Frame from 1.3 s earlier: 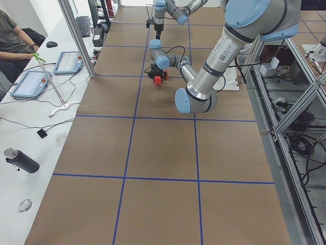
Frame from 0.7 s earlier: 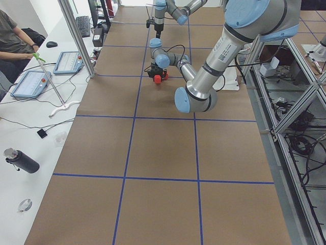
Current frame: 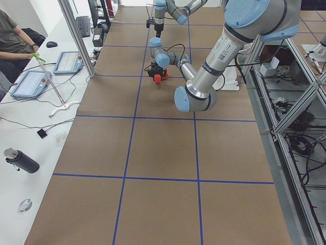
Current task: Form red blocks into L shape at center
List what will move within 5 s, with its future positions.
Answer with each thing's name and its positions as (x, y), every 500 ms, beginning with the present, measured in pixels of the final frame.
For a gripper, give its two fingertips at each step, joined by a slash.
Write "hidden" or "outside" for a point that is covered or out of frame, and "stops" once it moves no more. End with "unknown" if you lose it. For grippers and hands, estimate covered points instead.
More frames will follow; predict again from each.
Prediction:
robot's left gripper: (161, 81)/(154, 81) (160, 81)/(154, 81) (161, 81)/(154, 81) (161, 81)/(154, 81) (161, 81)/(154, 81) (161, 81)/(154, 81) (163, 79)/(152, 79) (164, 78)/(152, 78) stops

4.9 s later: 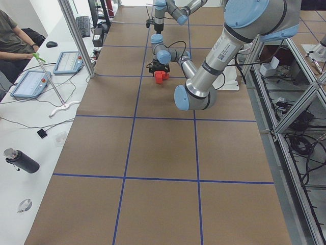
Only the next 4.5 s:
robot's left gripper: (165, 76)/(154, 76) (165, 75)/(153, 74) (163, 91)/(152, 86) (155, 116)/(145, 107) (140, 148)/(136, 134) (134, 169)/(134, 152) (134, 173)/(135, 155) (134, 169)/(135, 151) stops
robot's right gripper: (157, 46)/(159, 41) (157, 46)/(159, 41) (154, 39)/(156, 34) (154, 24)/(155, 20) (157, 16)/(157, 11) (158, 9)/(157, 5) (155, 7)/(154, 3) stops

